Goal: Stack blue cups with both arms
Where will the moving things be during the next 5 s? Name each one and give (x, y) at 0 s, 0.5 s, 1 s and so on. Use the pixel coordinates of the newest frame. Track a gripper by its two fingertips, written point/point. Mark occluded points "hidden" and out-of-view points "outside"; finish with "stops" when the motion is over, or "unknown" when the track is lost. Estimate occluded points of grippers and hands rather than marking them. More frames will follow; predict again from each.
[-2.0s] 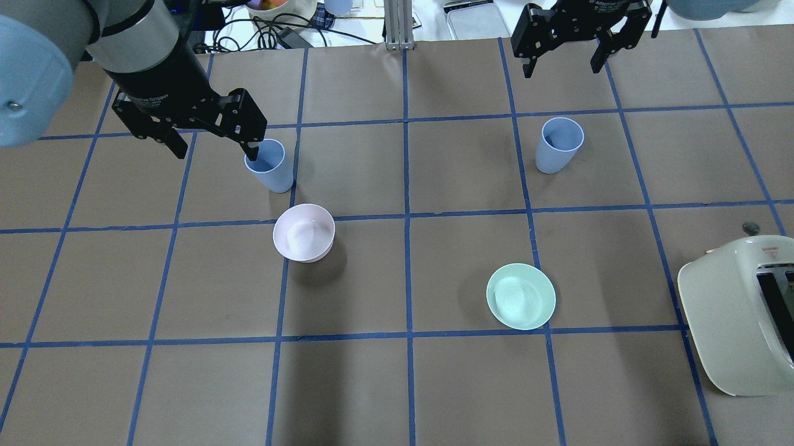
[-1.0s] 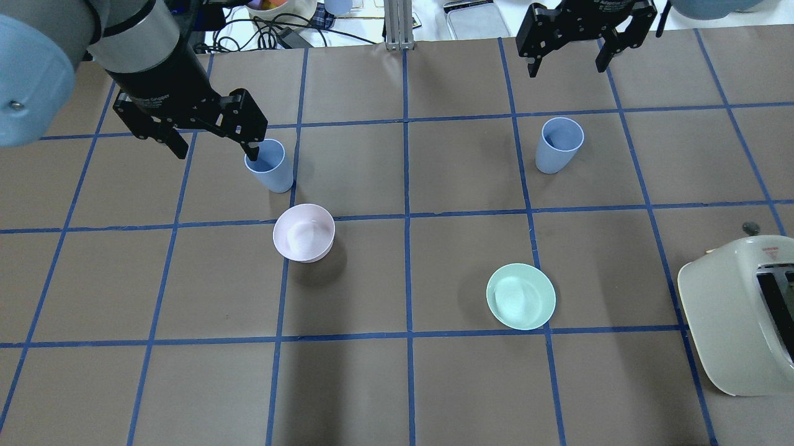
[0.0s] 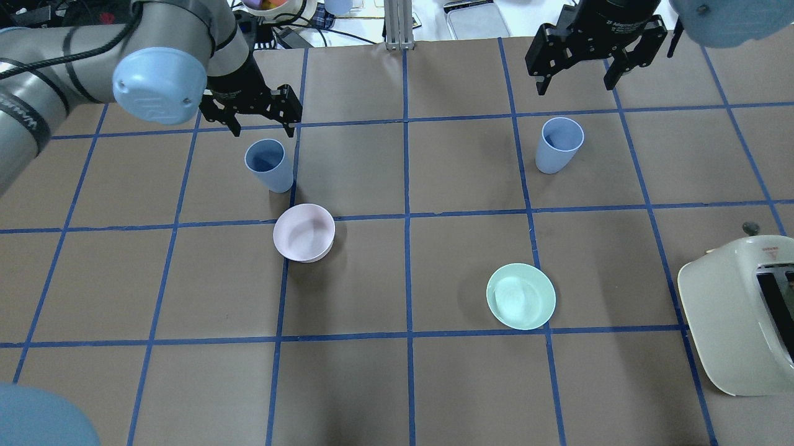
blue cup: (269, 165) (270, 166) (274, 167) (311, 160) (394, 195) (403, 203) (411, 204) stops
robot's left gripper: (245, 137)/(293, 137) (264, 156)/(302, 156) (286, 159)/(292, 159) (326, 147)/(328, 148) (409, 185)/(411, 186) (419, 198)/(423, 199) (379, 168)/(423, 176) (275, 149)/(334, 150) (192, 165)/(260, 161) (188, 143)/(254, 137) (190, 141)/(255, 136)
robot's right gripper: (542, 89)/(604, 85) (543, 89)/(605, 85) (543, 89)/(605, 85) (544, 87)/(606, 83) (570, 80)/(633, 78) (581, 78)/(643, 77) (580, 67)/(641, 65) (572, 66)/(624, 63) (588, 96)/(635, 96) (581, 121)/(627, 121) (572, 130)/(616, 130)

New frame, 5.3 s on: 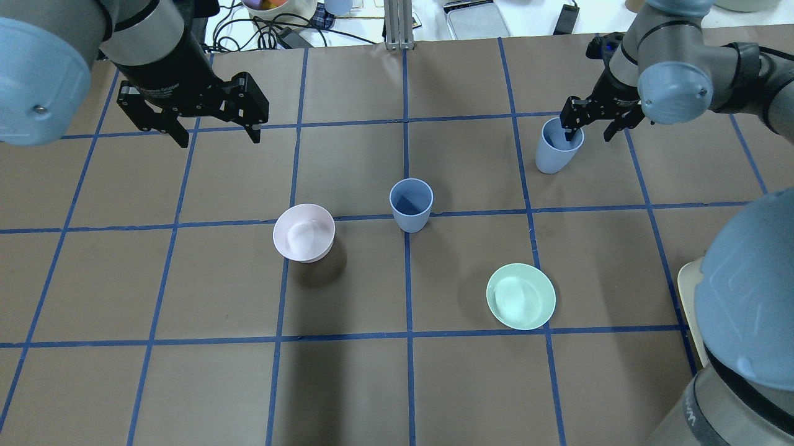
blue cup: (560, 144) (558, 140) (556, 126) (464, 121) (425, 138) (401, 161) (407, 172) (411, 181) (408, 179) (407, 177) (409, 190)
robot's right gripper: (569, 136)/(606, 137) (577, 137)/(581, 137) (574, 119)/(576, 119) (486, 114)/(488, 115) (432, 136)/(434, 136) (422, 154)/(424, 154) (430, 164)/(433, 164) (432, 172)/(435, 172) (429, 169)/(432, 170) (429, 171)/(432, 171) (425, 177)/(439, 177)

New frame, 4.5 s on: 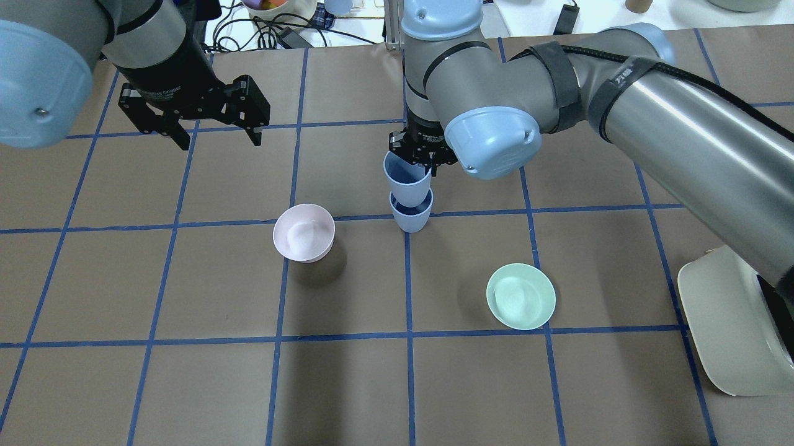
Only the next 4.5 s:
robot's right gripper: (429, 171)/(432, 171) (426, 177)/(439, 178) (423, 147)/(472, 146) (516, 94)/(572, 91) (551, 96)/(612, 92) (557, 120)/(619, 115) (557, 123)/(619, 119) (556, 123)/(618, 119) (554, 126)/(616, 122) (552, 128)/(613, 125)

